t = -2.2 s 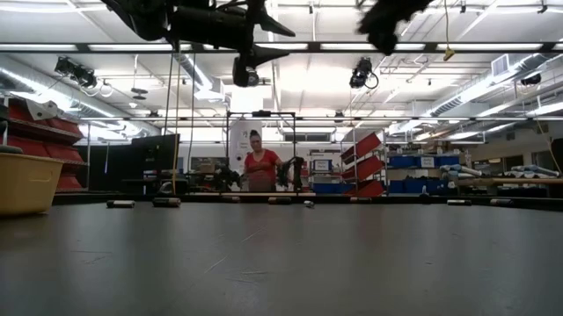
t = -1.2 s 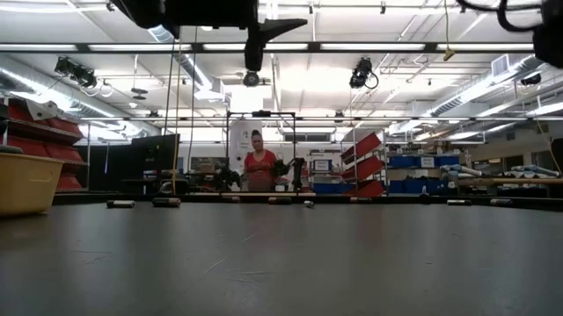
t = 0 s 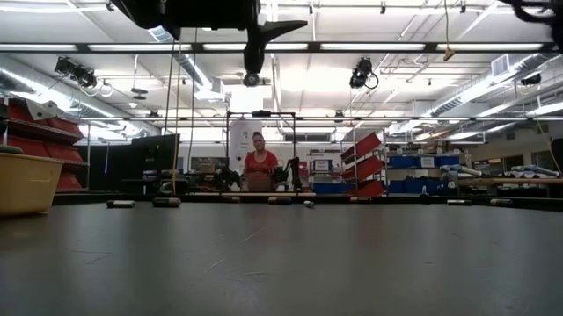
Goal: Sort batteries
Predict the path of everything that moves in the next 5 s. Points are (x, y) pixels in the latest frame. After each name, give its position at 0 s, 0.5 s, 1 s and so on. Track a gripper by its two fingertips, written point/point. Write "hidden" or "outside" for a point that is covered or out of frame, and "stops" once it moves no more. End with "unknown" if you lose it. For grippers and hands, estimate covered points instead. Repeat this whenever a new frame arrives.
robot's left gripper: (307, 23)/outside (306, 29)/(308, 4) (301, 48)/(306, 26) (280, 94)/(290, 77) (249, 134)/(260, 122) (265, 162)/(274, 153) (273, 164)/(279, 159) (268, 186)/(271, 185) (283, 187)/(285, 185) (281, 197)/(283, 195) (277, 206)/(278, 206)
robot's right gripper: outside (527, 76)/(531, 82) (370, 64)/(372, 69) (319, 72)/(320, 75) (309, 55)/(309, 58) (308, 50)/(308, 52) (304, 39)/(305, 42) (320, 24)/(320, 26) (321, 30)/(321, 32) stops

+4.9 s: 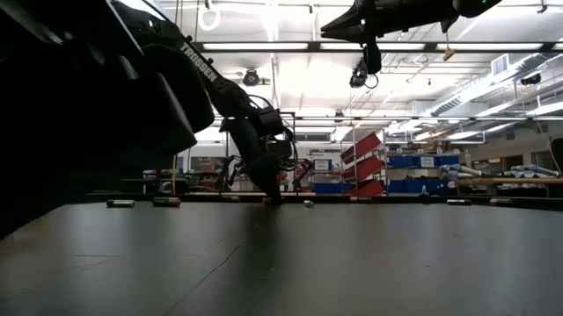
black and copper battery: (274, 201) (272, 201) (295, 137) (341, 66) (347, 46) (340, 36) (315, 41) (290, 45) (228, 61) (114, 68) (26, 93)
robot's left gripper: (277, 205)/(278, 205) (273, 205)/(274, 205) (301, 138)/(302, 137) (346, 64)/(347, 61) (369, 42)/(371, 39) (369, 17)/(371, 12) (395, 26)/(397, 21) (323, 32)/(325, 27) (239, 61)/(241, 56) (131, 75)/(133, 70) (26, 120)/(29, 115)
robot's right gripper: (321, 31)/(321, 33) (321, 32)/(322, 34) (337, 47)/(337, 49) (354, 65)/(356, 70) (357, 48)/(358, 56) (372, 72)/(373, 80) (369, 73)/(371, 81) (366, 78)/(367, 86) (359, 65)/(360, 73) (358, 58)/(358, 66) (357, 54)/(357, 62)

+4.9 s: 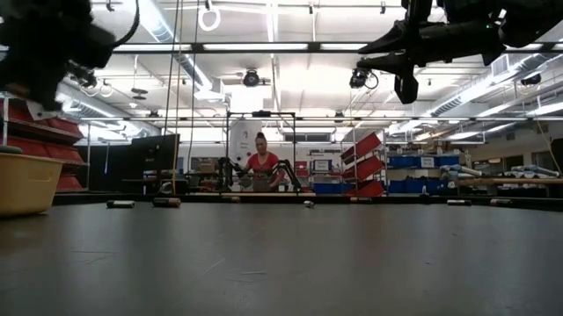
robot's left gripper: (51, 108)/(53, 103) outside (12, 182)/(19, 176) (4, 184)/(22, 174) (80, 129)/(93, 122) (168, 118)/(179, 107) (222, 127)/(230, 116) (228, 118)/(233, 107) (233, 112)/(238, 101) stops
robot's right gripper: (357, 53)/(357, 62) (357, 53)/(357, 62) (357, 54)/(357, 62) (356, 51)/(357, 60) (355, 44)/(355, 53) (363, 81)/(366, 87) (377, 114)/(382, 117) (351, 145)/(358, 150) (352, 171)/(367, 177) (353, 183)/(366, 186) (354, 191)/(367, 193)

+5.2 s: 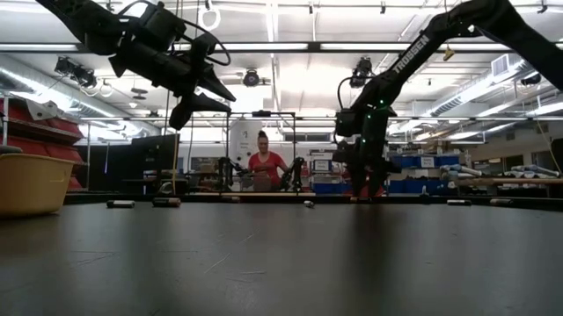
black and copper battery: (361, 200) (361, 200) (346, 201) (344, 201) (344, 201) (344, 201) (343, 201) (334, 201) (331, 201) (335, 201) (338, 201)
robot's right gripper: (355, 196)/(368, 198) (354, 201)/(363, 202) (346, 201)/(346, 201) (345, 195)/(345, 195) (336, 177)/(338, 178) (339, 198)/(345, 200) (345, 206)/(346, 206) (329, 188)/(330, 188) (314, 178)/(316, 179) (332, 201)/(336, 201) (350, 207)/(350, 207)

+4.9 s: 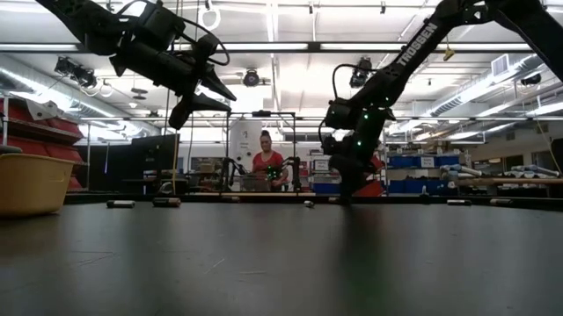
black and copper battery: (340, 201) (334, 201) (330, 201) (328, 201) stops
robot's left gripper: (232, 110)/(237, 100) (232, 110)/(237, 100) (232, 110)/(237, 100) (233, 109)/(237, 99) (233, 109)/(238, 98) (234, 107)/(238, 96) (235, 103)/(239, 92) stops
robot's right gripper: (347, 206)/(347, 206) (341, 196)/(341, 196) (319, 171)/(320, 171) (311, 193)/(315, 196) (316, 204)/(319, 203) (328, 211)/(328, 211) (316, 177)/(316, 177) (314, 174)/(316, 175) (319, 148)/(321, 149) (353, 160)/(354, 161) (326, 181)/(332, 183)

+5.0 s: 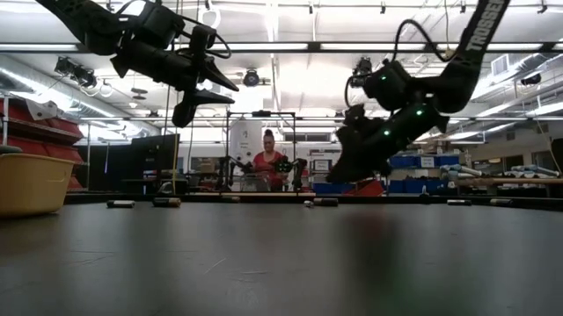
black and copper battery: (325, 202) (325, 202) (325, 202) (326, 202) (326, 202) (326, 202) (324, 202) (326, 202) (326, 194) (305, 157) (276, 110)
robot's right gripper: (327, 181)/(333, 183) (321, 188)/(329, 188) (324, 204)/(332, 203) (333, 212)/(334, 212) (327, 188)/(327, 188) (318, 183)/(321, 183) (318, 193)/(325, 195) (337, 216)/(338, 215) (333, 204)/(334, 204) (321, 157)/(322, 158) (278, 89)/(279, 90)

